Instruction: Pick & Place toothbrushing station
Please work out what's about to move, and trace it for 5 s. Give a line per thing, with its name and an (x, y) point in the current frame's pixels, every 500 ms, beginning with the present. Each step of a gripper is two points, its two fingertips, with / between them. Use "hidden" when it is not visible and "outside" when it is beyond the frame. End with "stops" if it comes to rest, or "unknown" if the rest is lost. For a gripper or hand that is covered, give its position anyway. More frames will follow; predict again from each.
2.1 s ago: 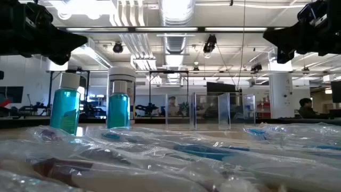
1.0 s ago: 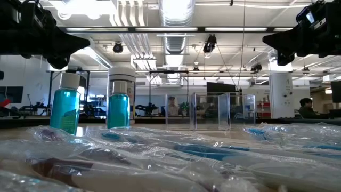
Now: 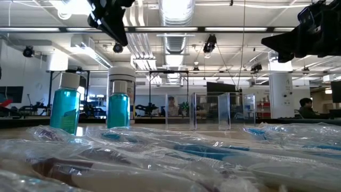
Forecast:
robot's left gripper: (125, 42)/(126, 41) (124, 50)/(127, 43) (127, 53)/(122, 46) (135, 53)/(138, 41) (131, 57)/(138, 44) (128, 65)/(134, 53) (121, 76)/(126, 69) (124, 80)/(127, 75) (120, 88)/(123, 85) (121, 91)/(123, 89) (116, 99)/(118, 98)

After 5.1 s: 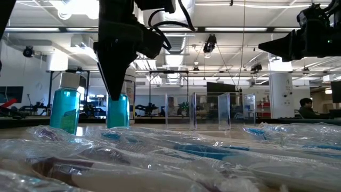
small blue mouthwash bottle: (119, 106) (119, 106) (119, 106) (119, 83) (118, 55) (110, 40) (107, 50) (111, 43) (125, 23) (151, 21) (167, 44)
robot's left gripper: (116, 100)/(118, 99) (122, 92)/(124, 89) (122, 92)/(124, 90) (125, 90)/(125, 88) (127, 36)/(125, 31) (103, 25)/(99, 19) (95, 47)/(92, 41) (97, 42)/(94, 36) (115, 14)/(114, 8) (146, 8)/(145, 5) (173, 31)/(171, 29)
robot's right gripper: (258, 47)/(258, 47) (258, 47)/(258, 47) (258, 47)/(258, 47) (258, 47)/(258, 47) (258, 45)/(258, 45) (258, 41)/(258, 41) stops

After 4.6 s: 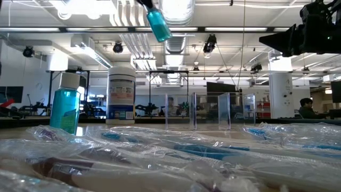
small blue mouthwash bottle: (157, 21) (170, 50) (178, 73) (183, 72) (192, 64) (197, 78) (202, 92) (203, 100) (203, 106) (202, 108) (202, 109)
robot's left gripper: (153, 11)/(152, 8) (174, 39)/(171, 37) (176, 60)/(174, 60) (180, 56)/(178, 55) (190, 55)/(188, 55) (198, 72)/(196, 72) (199, 79)/(199, 78) (199, 91)/(198, 90) (199, 92)/(198, 92) (199, 94)/(198, 94) (200, 95)/(199, 95)

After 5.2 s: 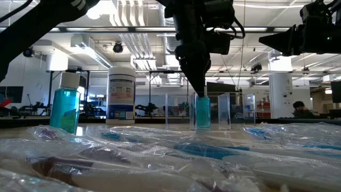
robot's left gripper: (201, 94)/(199, 94) (200, 81)/(199, 80) (177, 21)/(176, 14) (134, 5)/(132, 3) outside (95, 28)/(95, 28) (87, 20)/(87, 20) (80, 43)/(80, 43) (81, 45)/(81, 45) stops
robot's right gripper: (258, 40)/(258, 40) (258, 40)/(258, 40) (258, 41)/(258, 41) (258, 43)/(258, 43) (258, 43)/(258, 43) (258, 43)/(258, 43) (258, 43)/(258, 43) (258, 43)/(258, 43) (258, 43)/(258, 43) (254, 25)/(254, 25) (277, 12)/(277, 13)

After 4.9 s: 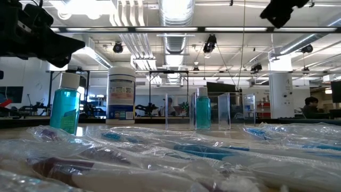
robot's left gripper: (81, 47)/(81, 46) (81, 44)/(81, 43) (80, 41)/(79, 40) (80, 41)/(79, 39) (78, 40)/(77, 39) (78, 40)/(77, 39) (78, 41)/(77, 40) (77, 45)/(76, 44) stops
robot's right gripper: (263, 15)/(263, 15) outside outside outside outside outside outside outside outside outside outside

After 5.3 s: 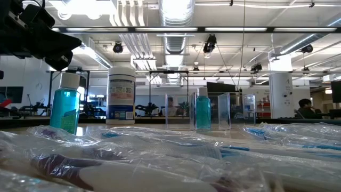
small blue mouthwash bottle: hidden hidden (282, 1) (281, 10) (279, 19) (241, 27) (226, 40) (212, 54) (202, 67) (203, 75) (208, 79)
robot's right gripper: outside outside outside (321, 14)/(313, 21) (291, 9)/(287, 15) (248, 17)/(245, 21) (214, 26)/(213, 28) (207, 45)/(205, 47) (202, 59)/(201, 61) (203, 59)/(201, 61) (204, 75)/(202, 75)

